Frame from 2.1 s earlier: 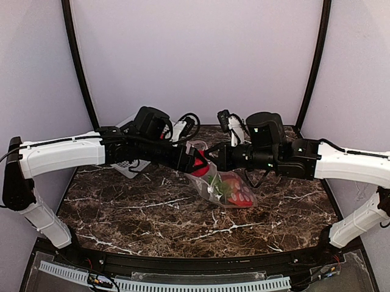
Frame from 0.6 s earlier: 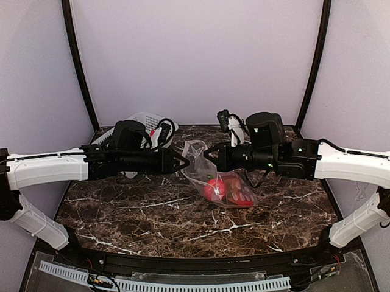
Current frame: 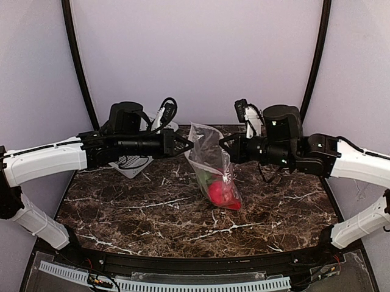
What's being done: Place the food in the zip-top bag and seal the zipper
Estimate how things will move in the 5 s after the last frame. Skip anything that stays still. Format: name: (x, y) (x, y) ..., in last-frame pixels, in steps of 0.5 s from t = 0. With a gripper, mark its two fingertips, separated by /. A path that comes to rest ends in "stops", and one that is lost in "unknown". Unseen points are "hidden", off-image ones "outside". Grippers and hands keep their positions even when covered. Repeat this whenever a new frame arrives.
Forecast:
wrinkled red fruit: hidden hidden (157, 136) (157, 136) (157, 136) (157, 136) (155, 136) (147, 123) (154, 115) (183, 132) (201, 163)
robot's left gripper: (192, 146)/(192, 145) (190, 147)/(193, 146) (152, 125)/(165, 120) (143, 136)/(157, 130) (146, 134)/(159, 130) (147, 138)/(161, 135) (150, 140)/(160, 137) (145, 137)/(155, 135) (146, 121)/(157, 118) (185, 142)/(196, 144) (191, 155)/(206, 158)
robot's right gripper: (220, 142)/(220, 142) (223, 142)/(223, 142) (221, 143)/(221, 143) (219, 144)/(219, 144) (216, 149)/(216, 149) (214, 150)/(214, 150) stops

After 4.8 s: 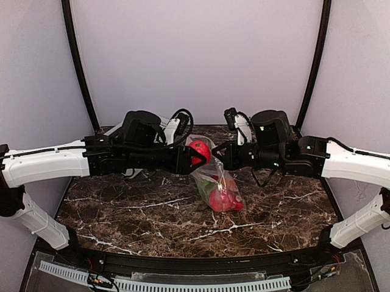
clear zip-top bag: (213, 175) (213, 176) (212, 176) (207, 173) (197, 169) (188, 166) (176, 163) stops
red apple: (221, 200) (221, 200) (223, 201) (217, 200) (206, 197) (194, 195) (186, 194) (183, 194) stops
wrinkled red fruit: (199, 153) (207, 184) (209, 183) (204, 181) (194, 178) (184, 174) (182, 172) stops
light green gourd: (206, 188) (207, 190) (208, 192) (199, 191) (183, 189) (166, 187) (160, 187) stops
dark green avocado: (211, 188) hidden hidden hidden hidden (176, 187) (170, 184) stops
orange vegetable: (227, 185) (227, 185) (227, 185) (219, 188) (202, 195) (186, 202) (178, 201) stops
red pepper: (233, 202) (234, 202) (235, 202) (227, 203) (211, 204) (196, 205) (188, 205) stops
robot's left gripper: (192, 157)/(205, 160) (189, 154)/(206, 157) (174, 142)/(192, 144) (174, 158)/(188, 157) (192, 154)/(192, 154) (176, 143)/(177, 143) (160, 137)/(160, 137) stops
robot's right gripper: (213, 151)/(213, 151) (214, 151)/(214, 151) (214, 151)/(214, 151) (214, 151)/(214, 151) (213, 143)/(213, 143) (200, 131)/(207, 129) (225, 142)/(239, 134) (229, 186)/(238, 177) (203, 189)/(208, 182) (201, 175)/(203, 173) (200, 175)/(202, 172)

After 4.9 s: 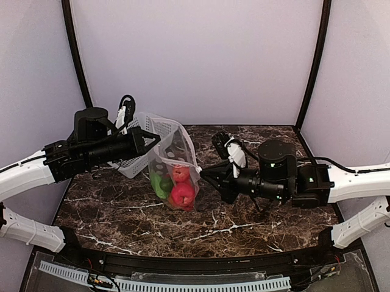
clear zip-top bag: (173, 163) (174, 164) (182, 177) (188, 193) (189, 196) (188, 196) (182, 197) (180, 197) (184, 196) (187, 194) (193, 193)
red apple: (182, 195) (184, 195) (199, 203) (203, 215) (204, 217) (203, 218) (206, 217) (208, 215) (210, 214) (213, 212) (216, 210)
wrinkled red fruit: (180, 173) (180, 174) (180, 183) (181, 199) (181, 202) (180, 203) (175, 207) (174, 209) (175, 209) (177, 208) (178, 208)
light green gourd: (158, 186) (159, 187) (174, 206) (179, 219) (180, 222) (180, 223) (182, 226) (184, 227) stops
dark green avocado: (167, 184) (168, 185) (182, 200) (187, 212) (188, 214) (187, 214) (188, 214) (190, 214) (191, 214) (194, 212) (196, 211)
orange vegetable: (175, 201) (177, 202) (197, 217) (204, 230) (205, 233) (205, 233) (210, 231) (212, 229) (212, 228) (213, 228) (215, 226)
red pepper: (185, 204) (187, 205) (206, 218) (211, 231) (212, 233) (212, 234) (216, 229) (217, 226) (216, 225) (215, 223) (211, 220)
robot's left gripper: (159, 138)/(159, 138) (158, 139)/(159, 139) (134, 95)/(147, 98) (197, 149)/(198, 166) (205, 160)/(203, 172) (207, 163)/(206, 171) (207, 166)/(206, 169) (207, 164)/(206, 167) (204, 163)/(204, 165) (200, 159)/(200, 161) (192, 156)/(192, 158)
robot's right gripper: (201, 174)/(202, 173) (201, 173)/(201, 173) (205, 159)/(205, 159) (208, 170)/(208, 170) (211, 170)/(211, 170) (209, 172)/(209, 172) (210, 171)/(210, 171) (212, 169)/(212, 169) (217, 166)/(217, 166) (225, 162)/(225, 162) (233, 158)/(233, 158)

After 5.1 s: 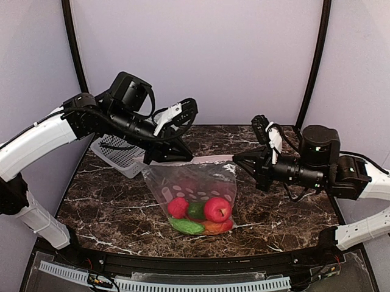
clear zip-top bag: (194, 193) (197, 190) (205, 186) (214, 183) (217, 181) (217, 183) (218, 190) (225, 201) (237, 218) (243, 250) (242, 254)
red apple: (217, 209) (222, 204) (227, 199) (233, 194) (235, 193) (236, 195) (237, 199) (239, 205) (244, 219) (252, 238) (261, 248)
wrinkled red fruit: (178, 207) (180, 209) (185, 209) (190, 208) (193, 207) (193, 208) (194, 212) (196, 219) (200, 231) (213, 253) (220, 265)
light green gourd: (186, 226) (191, 226) (197, 225) (203, 223) (206, 222) (206, 223) (207, 226) (208, 230) (215, 236) (226, 246) (212, 249)
dark green avocado: (196, 210) (201, 207) (207, 204) (213, 202) (216, 201) (216, 201) (216, 205) (218, 211) (223, 224) (231, 240) (238, 254)
orange vegetable: (215, 226) (219, 221) (224, 217) (227, 213) (229, 212) (229, 212) (229, 215) (229, 219) (234, 224) (233, 224) (236, 234)
red pepper: (210, 220) (206, 216) (208, 213) (212, 211) (214, 210) (214, 210) (213, 212) (212, 212) hidden (215, 223) (222, 226)
robot's left gripper: (190, 156)/(191, 158) (186, 154)/(186, 156) (183, 152)/(184, 154) (181, 151)/(181, 153) (178, 149)/(178, 151) (174, 149)/(176, 154) (168, 126)/(179, 139) (155, 139)/(170, 144) (130, 149)/(148, 149) (98, 159)/(117, 154) (77, 161)/(98, 155)
robot's right gripper: (234, 157)/(234, 157) (240, 150)/(240, 150) (249, 144)/(249, 144) (258, 141)/(258, 141) (262, 140)/(262, 140) (254, 140)/(266, 137) (247, 140)/(268, 134) (243, 145)/(265, 141) (243, 153)/(265, 152) (266, 157)/(285, 160) (285, 154)/(303, 155)

